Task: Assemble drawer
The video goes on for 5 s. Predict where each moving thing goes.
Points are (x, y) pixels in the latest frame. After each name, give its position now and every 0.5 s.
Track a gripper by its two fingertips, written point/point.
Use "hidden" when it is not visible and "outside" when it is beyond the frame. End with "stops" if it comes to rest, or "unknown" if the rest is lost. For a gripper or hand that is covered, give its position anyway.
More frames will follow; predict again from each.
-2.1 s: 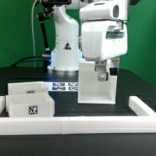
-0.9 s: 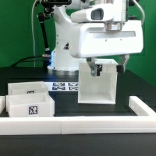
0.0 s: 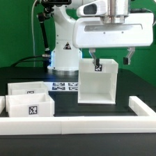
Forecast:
white drawer housing: (98, 81) (98, 81) (98, 81) (98, 81) (98, 81) (97, 81) (96, 82) (99, 85) (104, 89) (108, 93) (107, 94)
gripper: (100, 65)/(125, 64) (102, 57)/(126, 56) (100, 58)/(123, 57) (102, 64)/(124, 64) (106, 66)/(122, 65) (113, 66)/(115, 65) (113, 66)/(114, 65) (117, 68)/(118, 68) (123, 72)/(124, 72) (127, 75)/(129, 75) (127, 75)/(129, 75)

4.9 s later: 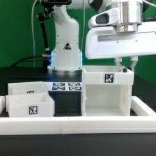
white drawer housing: (107, 94) (105, 92) (105, 91) (109, 90) (115, 91) (123, 92) (125, 94) (126, 96) stops
gripper: (127, 75)/(129, 75) (129, 74)/(130, 74) (126, 76)/(128, 76) (128, 74)/(130, 73) (127, 74)/(128, 74) (134, 76)/(135, 76) (137, 78)/(138, 78) (135, 80)/(139, 80) (131, 79)/(143, 76) (126, 67)/(145, 61) (124, 68)/(146, 61)

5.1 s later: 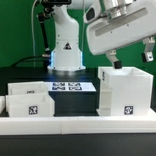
gripper: (120, 67)/(145, 61) (106, 60)/(136, 54) (92, 62)/(121, 58) (61, 69)/(90, 66) (49, 71)/(77, 68) (41, 84)/(66, 79) (38, 88)/(63, 83) (32, 98)/(57, 94) (33, 106)/(57, 101) (35, 110)/(58, 105) (46, 108)/(49, 107)

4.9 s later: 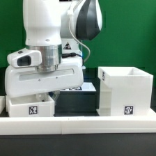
white drawer with knob: (30, 107) (31, 107) (40, 104) (45, 105) (51, 105) (56, 105) (63, 105) (73, 106) (81, 107) (84, 108) (88, 109)
gripper: (43, 108)/(52, 107) (46, 108)/(48, 107) (56, 104)/(58, 104) (57, 104)/(58, 104) (58, 103)/(59, 103) (55, 103)/(55, 102) (59, 104)/(59, 103) (62, 105)/(62, 104) (73, 106)/(73, 105) (75, 107)/(74, 106) (78, 108)/(77, 107)

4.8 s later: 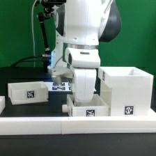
white drawer with knob: (87, 108) (89, 109) (92, 109) (93, 109) stops
gripper: (77, 107)/(77, 107) (78, 108)/(78, 107) (82, 108)/(81, 108) (84, 108)/(84, 108) (84, 108)/(84, 108) (85, 108)/(85, 108) (84, 109)/(84, 108) (84, 109)/(84, 108) (84, 109)/(83, 108) (86, 110)/(82, 103) (87, 98)/(82, 91)

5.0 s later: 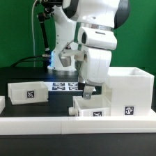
white drawer with knob: (94, 110) (94, 110) (94, 110) (94, 110) (94, 110) (94, 110) (96, 110) (100, 110) (106, 109) (111, 109) (116, 109)
gripper: (87, 98)/(82, 91) (76, 96)/(71, 88) (62, 103)/(56, 93) (58, 108)/(52, 97) (71, 114)/(65, 101) (66, 116)/(63, 106) (76, 116)/(72, 106) (80, 116)/(76, 106) (87, 116)/(81, 106) (100, 114)/(93, 105) (100, 114)/(93, 104)

